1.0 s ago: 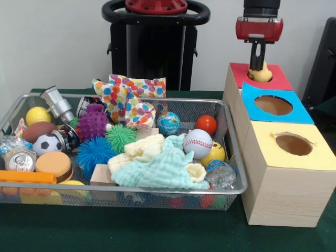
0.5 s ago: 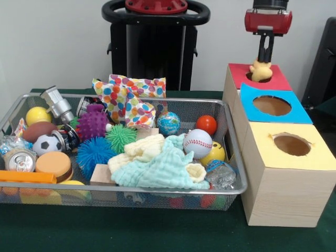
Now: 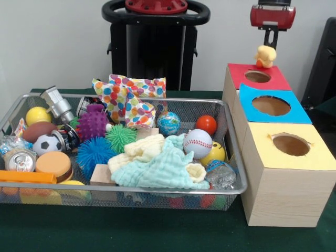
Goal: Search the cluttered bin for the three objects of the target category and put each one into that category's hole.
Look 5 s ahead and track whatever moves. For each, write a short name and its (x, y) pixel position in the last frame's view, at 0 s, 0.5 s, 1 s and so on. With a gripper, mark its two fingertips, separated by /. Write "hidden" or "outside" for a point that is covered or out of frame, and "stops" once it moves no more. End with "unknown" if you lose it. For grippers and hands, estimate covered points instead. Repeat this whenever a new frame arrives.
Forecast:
small yellow plush bear: (266, 56) (261, 56) (258, 54) (260, 54) (261, 55) (263, 69) (261, 75) (260, 76) stops
gripper: (263, 56)/(263, 56) (257, 59)/(257, 59) (252, 62)/(252, 62) (256, 63)/(256, 63) (258, 62)/(258, 62) (268, 63)/(268, 63) (276, 64)/(276, 64) (281, 67)/(281, 67) (284, 68)/(284, 68) (278, 73)/(278, 73) (263, 77)/(263, 77)

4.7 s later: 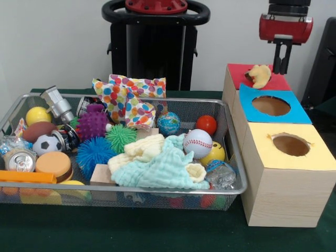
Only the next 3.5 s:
gripper: (274, 74)/(274, 74) (262, 77)/(262, 77) (261, 76)/(261, 76) (265, 76)/(265, 76) (262, 83)/(262, 83) (262, 84)/(262, 84) (262, 83)/(262, 83) (269, 68)/(269, 68)

